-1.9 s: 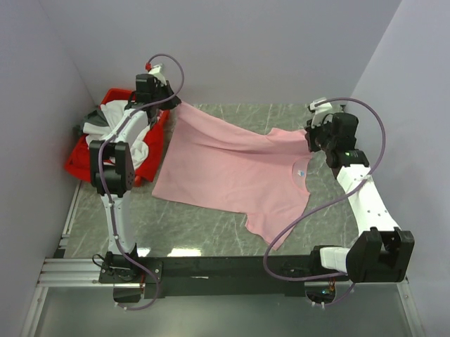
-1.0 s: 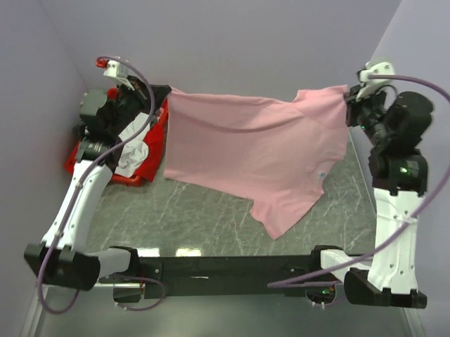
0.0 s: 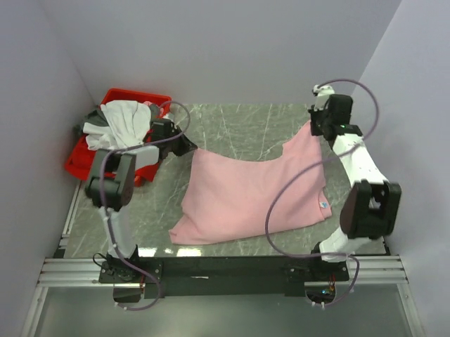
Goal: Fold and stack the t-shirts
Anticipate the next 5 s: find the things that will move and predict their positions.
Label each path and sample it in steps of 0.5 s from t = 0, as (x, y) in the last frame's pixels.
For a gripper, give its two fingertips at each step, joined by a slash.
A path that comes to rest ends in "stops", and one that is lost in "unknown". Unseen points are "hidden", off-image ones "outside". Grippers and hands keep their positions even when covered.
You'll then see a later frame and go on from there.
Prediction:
pink t-shirt: (256, 193) (246, 178) (244, 177) (243, 176) (243, 176) (243, 176) (242, 173) (238, 140) (270, 111) (259, 185) (246, 196)
robot's left gripper: (196, 146)/(196, 146) (198, 128)/(198, 128) (185, 124)/(196, 121) (189, 126)/(196, 126) (191, 128)/(197, 129) (193, 130)/(196, 130) (195, 131)/(195, 131) (171, 76)/(171, 76) (69, 40)/(69, 40) (167, 71)/(167, 71) (196, 121)/(196, 121)
robot's right gripper: (312, 125)/(312, 125) (299, 122)/(299, 122) (298, 120)/(298, 120) (297, 121)/(297, 121) (299, 122)/(299, 122) (299, 120)/(299, 120) (301, 122)/(301, 122) (323, 99)/(323, 99) outside (387, 71)/(387, 71) (309, 125)/(309, 125)

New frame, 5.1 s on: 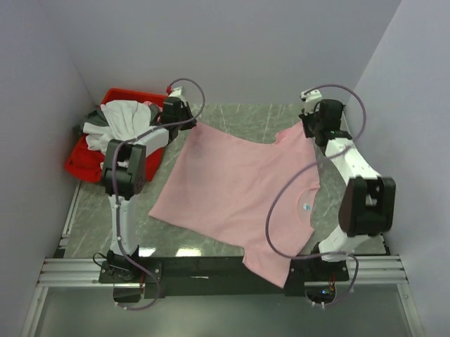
pink t-shirt: (245, 197) (241, 176) (240, 177) (240, 178) (240, 180) (240, 183) (239, 184) stops
robot's left gripper: (195, 120)/(195, 120) (188, 113)/(188, 113) (188, 120)/(188, 120) (186, 114)/(186, 114) (184, 120)/(184, 120) (182, 122)/(182, 122) (181, 123)/(181, 123) (182, 124)/(182, 124) (182, 125)/(182, 125) (173, 129)/(182, 127) (165, 116)/(179, 114)
robot's right gripper: (307, 125)/(307, 125) (303, 109)/(303, 109) (302, 113)/(302, 113) (303, 124)/(303, 124) (304, 128)/(304, 128) (304, 136)/(304, 136) (301, 142)/(301, 142) (296, 148)/(296, 148) (294, 153)/(294, 153) (294, 155)/(294, 155) (292, 160)/(292, 160)

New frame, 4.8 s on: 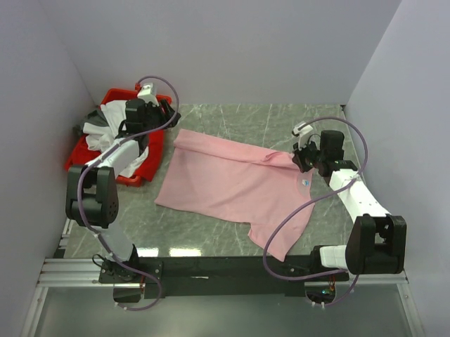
robot's left gripper: (170, 116)/(180, 115) (148, 112)/(160, 108) (150, 123)/(162, 120) (151, 131)/(163, 128) (148, 134)/(161, 132) (145, 142)/(159, 141) (147, 143)/(161, 142) stops
robot's right gripper: (293, 159)/(293, 159) (292, 162)/(292, 162) (289, 170)/(289, 170) (285, 179)/(285, 179) (287, 180)/(292, 173) (268, 180)/(273, 175) (263, 179)/(268, 173) (264, 172)/(268, 167) (261, 171)/(266, 164) (257, 174)/(261, 167) (259, 177)/(262, 171)

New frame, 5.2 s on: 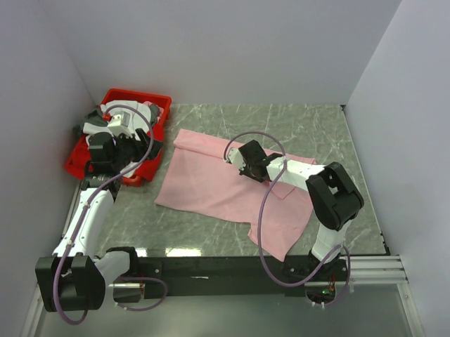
pink t-shirt: (238, 187) (238, 187) (238, 187) (239, 187) (241, 186) (243, 186) (258, 176) (269, 168) stops
robot's left gripper: (149, 144)/(162, 143) (149, 144)/(163, 143) (149, 144)/(163, 143) (149, 143)/(162, 143) (149, 143)/(162, 143) (149, 143)/(162, 143) (150, 145)/(163, 144) (171, 154)/(183, 155) (200, 190)/(211, 194) (201, 211)/(210, 211) (209, 208)/(215, 205)
robot's right gripper: (260, 174)/(261, 172) (255, 176)/(255, 176) (253, 173)/(253, 173) (294, 150)/(301, 147) (310, 164)/(317, 167) (313, 163)/(313, 164) (325, 133)/(325, 133) (315, 119)/(326, 118) (284, 153)/(291, 143) (287, 185)/(290, 175) (288, 189)/(291, 179)

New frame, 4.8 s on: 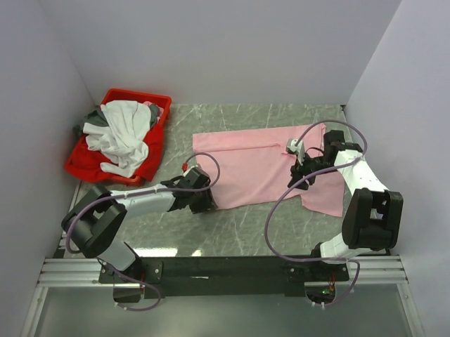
pink t-shirt: (269, 168) (268, 168) (267, 168) (267, 168) (267, 168) (266, 165) (265, 161) (266, 159) stops
robot's left gripper: (207, 210)/(216, 207) (210, 206)/(210, 206) (208, 207)/(208, 207) (210, 207)/(210, 207) (209, 206)/(209, 206) (207, 198)/(207, 198) (208, 186)/(208, 186) (206, 181)/(206, 181) (206, 174)/(206, 174) (205, 175)/(205, 175) (205, 171)/(205, 171)
robot's right gripper: (288, 186)/(291, 176) (297, 198)/(299, 187) (318, 210)/(320, 200) (322, 219)/(325, 209) (317, 204)/(317, 204) (316, 190)/(316, 190) (320, 181)/(320, 181) (322, 166)/(322, 166) (321, 161)/(321, 161) (321, 155)/(321, 155) (320, 156)/(320, 156)

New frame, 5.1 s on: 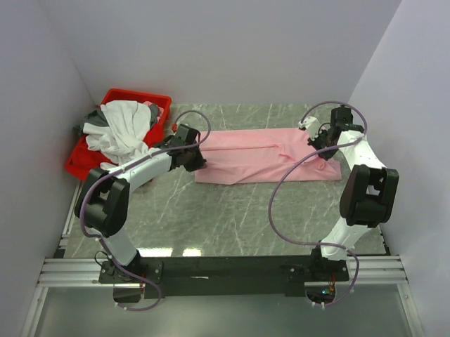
robot's left gripper: (205, 166)/(205, 166) (202, 165)/(202, 165) (201, 166)/(201, 166) (198, 168)/(198, 168) (185, 155)/(192, 152) (175, 147)/(188, 144) (185, 161)/(195, 159) stops
robot's right gripper: (320, 156)/(320, 156) (320, 157)/(320, 157) (319, 157)/(319, 157) (314, 153)/(314, 153) (313, 148)/(313, 148) (310, 148)/(310, 148) (302, 143)/(302, 143) (301, 144)/(301, 144) (301, 134)/(309, 127) (293, 150)/(294, 150) (279, 145)/(280, 144)

